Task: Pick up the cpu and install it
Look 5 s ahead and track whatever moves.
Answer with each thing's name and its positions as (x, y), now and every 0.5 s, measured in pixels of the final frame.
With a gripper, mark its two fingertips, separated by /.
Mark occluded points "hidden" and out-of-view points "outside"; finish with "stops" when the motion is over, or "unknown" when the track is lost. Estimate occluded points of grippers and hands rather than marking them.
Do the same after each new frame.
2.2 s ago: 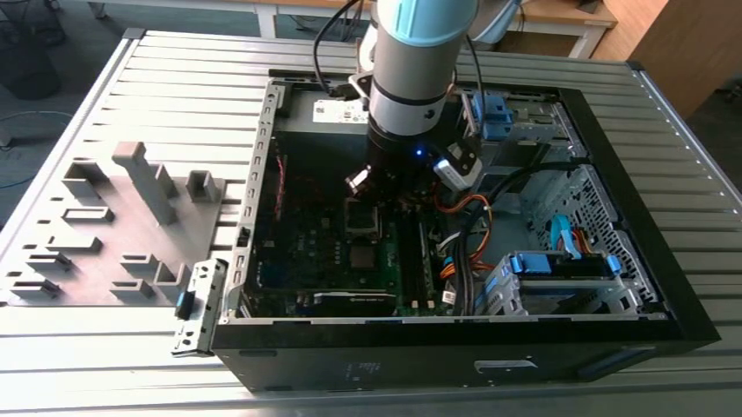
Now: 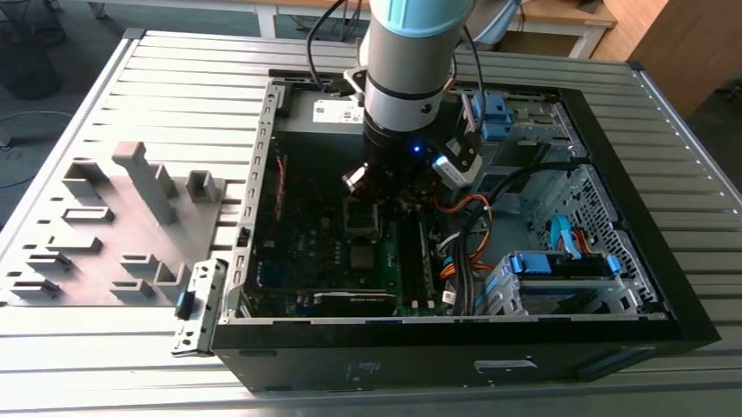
gripper: (386, 206)/(385, 207) (386, 208)/(385, 208) (386, 210)/(385, 210) (386, 212)/(385, 212) (387, 213)/(385, 214) (387, 215)/(386, 215) (387, 216)/(386, 217) (388, 218)/(387, 219) (389, 221)/(388, 222) (389, 224)/(388, 225) (390, 227)/(389, 228)

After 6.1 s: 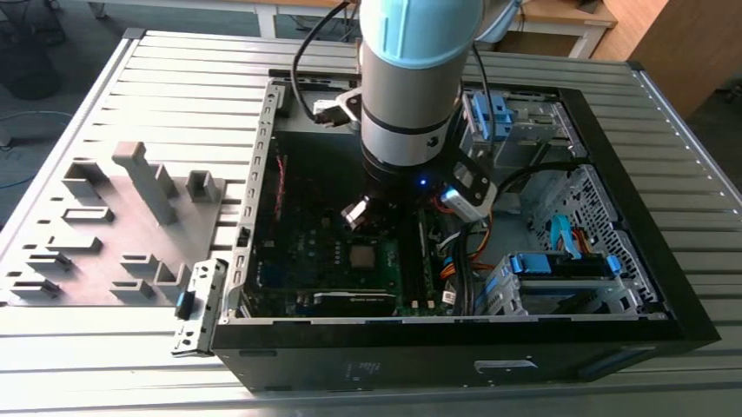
metal CPU socket load plate: (362, 234) (362, 236) (362, 239) (362, 244) (362, 250) (362, 255) stops

